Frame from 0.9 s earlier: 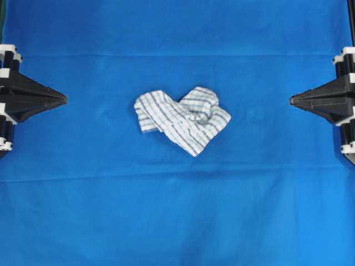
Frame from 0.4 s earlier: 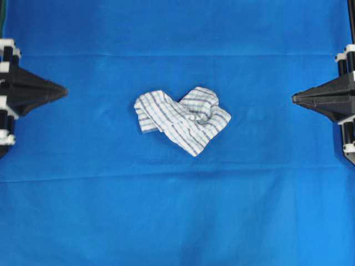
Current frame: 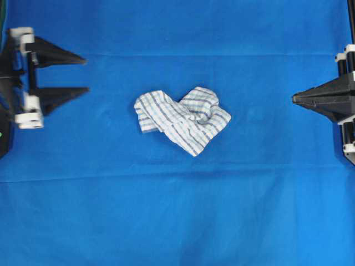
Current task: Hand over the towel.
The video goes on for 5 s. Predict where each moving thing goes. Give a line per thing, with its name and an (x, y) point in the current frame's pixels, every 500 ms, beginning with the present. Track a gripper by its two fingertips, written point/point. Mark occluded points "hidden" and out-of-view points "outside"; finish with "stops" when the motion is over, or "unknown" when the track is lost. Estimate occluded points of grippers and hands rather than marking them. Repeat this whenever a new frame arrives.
white towel with blue stripes: (183, 119) (183, 119) (183, 119) (178, 104) (174, 95) (172, 98) (169, 100) (165, 100) (159, 96) (169, 96) (224, 88)
robot's left gripper: (82, 55)/(86, 88) (140, 74)/(146, 110) (148, 90)/(152, 113) (153, 90)/(154, 93) (153, 68)/(154, 73) (153, 73)/(153, 78) (153, 74)/(153, 78) (153, 73)/(153, 78) (153, 74)/(153, 79) (146, 55)/(149, 100) (89, 49)/(90, 100)
robot's right gripper: (290, 114)/(289, 101) (287, 115)/(285, 102) (285, 116)/(283, 103) (284, 116)/(283, 103) (283, 117)/(282, 104) (279, 118)/(278, 105) (226, 124)/(227, 77) (151, 121)/(155, 77) (149, 107)/(151, 92) (163, 107)/(164, 92) (231, 100)/(232, 84)

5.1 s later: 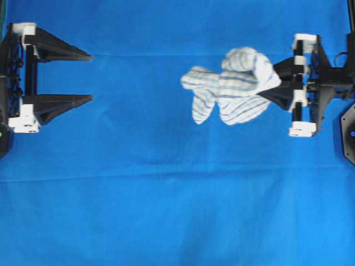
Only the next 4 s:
white towel with blue stripes: (233, 86) (212, 91) (194, 107) (188, 117) (187, 116) (182, 116) stops
robot's left gripper: (85, 48)/(86, 100) (83, 49)/(84, 100) (85, 50)/(86, 101) (85, 51)/(86, 102) (85, 52)/(86, 102) (86, 52)/(86, 103) (86, 53)/(87, 103) (86, 53)/(86, 103) (62, 60)/(61, 109)
robot's right gripper: (238, 100)/(238, 83) (223, 100)/(224, 84) (182, 116)/(184, 103) (183, 125)/(185, 113) (182, 134)/(187, 104) (184, 122)/(189, 84) (232, 104)/(236, 56) (239, 105)/(243, 56) (278, 108)/(280, 58)

